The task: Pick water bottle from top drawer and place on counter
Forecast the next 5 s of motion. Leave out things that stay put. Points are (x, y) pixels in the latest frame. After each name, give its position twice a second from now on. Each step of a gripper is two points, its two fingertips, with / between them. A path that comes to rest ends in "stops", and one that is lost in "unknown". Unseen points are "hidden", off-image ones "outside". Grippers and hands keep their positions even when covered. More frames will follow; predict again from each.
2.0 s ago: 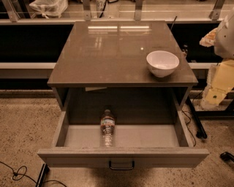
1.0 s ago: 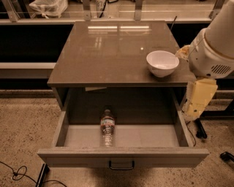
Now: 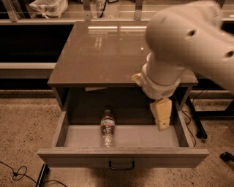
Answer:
clear plastic water bottle: (107, 130) (107, 130) (107, 130) (107, 130) (107, 130) (107, 130) (107, 130) (107, 129) (109, 120) (111, 107) (116, 93)
robot gripper with yellow fingers: (132, 77)/(161, 130) (126, 83)/(157, 131) (120, 89)/(153, 133) (105, 105)/(142, 136) (97, 114)/(136, 137) (93, 121)/(130, 139) (94, 129)/(122, 140) (97, 129)/(117, 138) (100, 119)/(115, 129) (103, 104)/(116, 116) (108, 89)/(120, 104)

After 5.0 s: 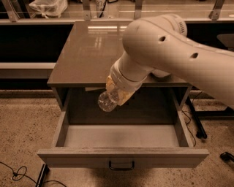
clear plastic water bottle: (116, 93) (118, 84) (119, 79) (116, 76) (106, 70) (103, 62) (103, 58) (104, 58) (104, 59) (105, 60) (107, 60)
robot gripper with yellow fingers: (108, 89)/(120, 104) (111, 79)/(123, 97) (111, 74)/(124, 93) (107, 70)/(122, 87) (97, 66)/(113, 77) (96, 59)/(110, 69) (96, 56)/(109, 64) (97, 55)/(110, 64) (91, 51)/(113, 65) (84, 44)/(119, 67) (91, 32)/(131, 62)

